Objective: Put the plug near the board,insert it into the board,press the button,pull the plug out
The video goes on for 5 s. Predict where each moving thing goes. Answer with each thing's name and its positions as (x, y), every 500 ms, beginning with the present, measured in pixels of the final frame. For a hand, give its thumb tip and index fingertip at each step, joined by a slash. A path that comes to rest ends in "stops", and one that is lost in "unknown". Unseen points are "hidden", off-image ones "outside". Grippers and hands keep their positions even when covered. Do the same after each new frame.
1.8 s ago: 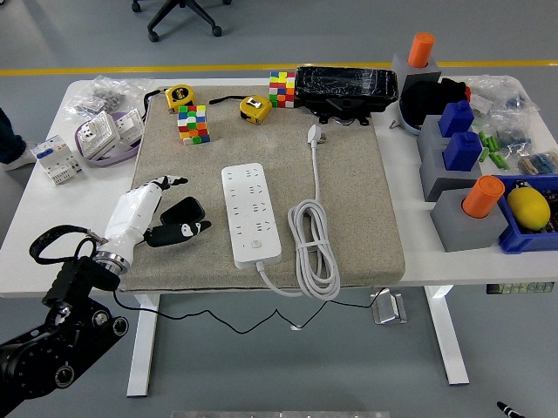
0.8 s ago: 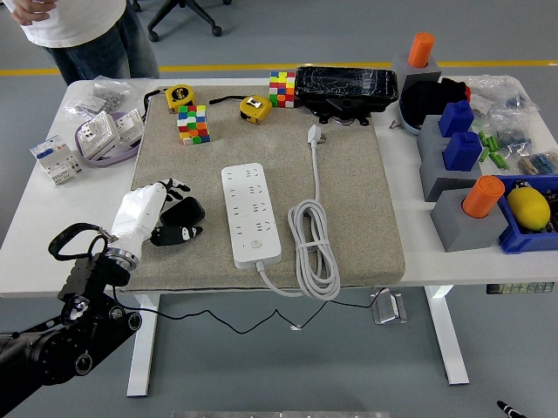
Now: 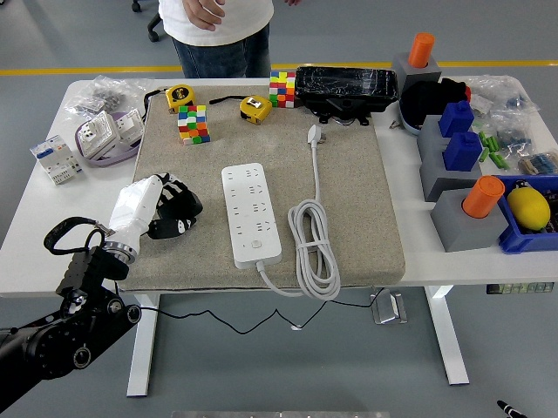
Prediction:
black power adapter plug: (180, 209) (203, 200) (217, 201) (218, 205) (218, 208) stops
left robot hand: (195, 220)/(187, 192) (216, 212)/(208, 182) (230, 213)/(223, 182) (231, 218)/(224, 186) (232, 220)/(225, 188) (233, 222)/(226, 187) (235, 214)/(225, 170) (241, 192)/(222, 150) (240, 219)/(217, 182) (238, 232)/(215, 200) (245, 231)/(222, 197)
human hand: (223, 2)/(224, 16) (260, 129)/(251, 146) (267, 158)/(257, 174) stops

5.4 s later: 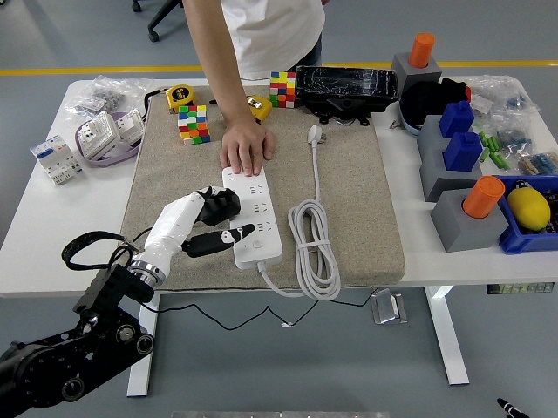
left robot hand: (255, 226)/(234, 192) (274, 226)/(255, 191) (289, 226)/(271, 190) (305, 223)/(289, 185) (289, 278)/(287, 244) (260, 287)/(272, 241) (253, 287)/(264, 240) (249, 290)/(261, 243) (262, 275)/(268, 232) (276, 230)/(269, 209) (251, 191)/(243, 183)

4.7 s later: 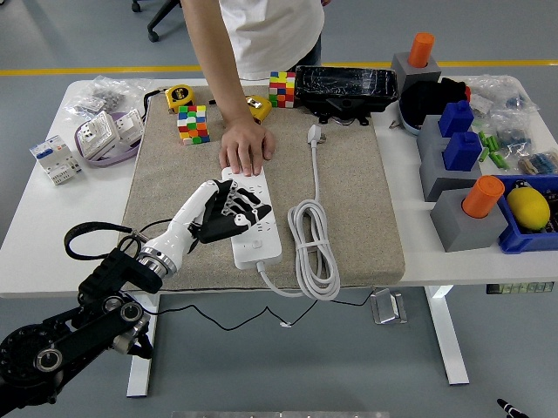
left robot hand: (270, 207)/(260, 202) (238, 179)/(231, 170) (254, 192)/(246, 179) (263, 241)/(264, 208) (246, 275)/(255, 231) (248, 282)/(258, 243) (247, 284)/(259, 246) (261, 232)/(266, 203) (259, 214)/(254, 180) (252, 214)/(240, 175) (247, 220)/(233, 187)

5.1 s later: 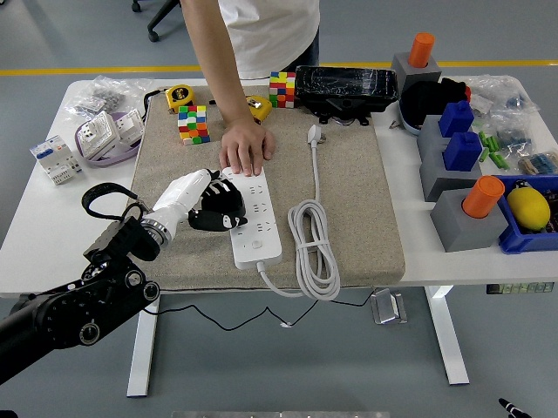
black power adapter plug: (223, 206) (223, 206) (220, 193) (188, 196) (188, 206) stops
left robot hand: (247, 221)/(232, 189) (240, 220)/(232, 190) (236, 204)/(230, 174) (206, 203)/(197, 176) (207, 212)/(198, 182) (210, 204)/(196, 165) (195, 170)/(173, 136) (149, 159)/(137, 146) (144, 156)/(132, 142) (141, 153)/(129, 139) (140, 149)/(128, 137)
human hand: (269, 159)/(257, 174) (269, 159)/(257, 175) (269, 159)/(258, 175) (247, 126)/(236, 143) (165, 11)/(162, 24) (158, 38)/(170, 44) (63, 52)/(73, 52) outside outside outside outside

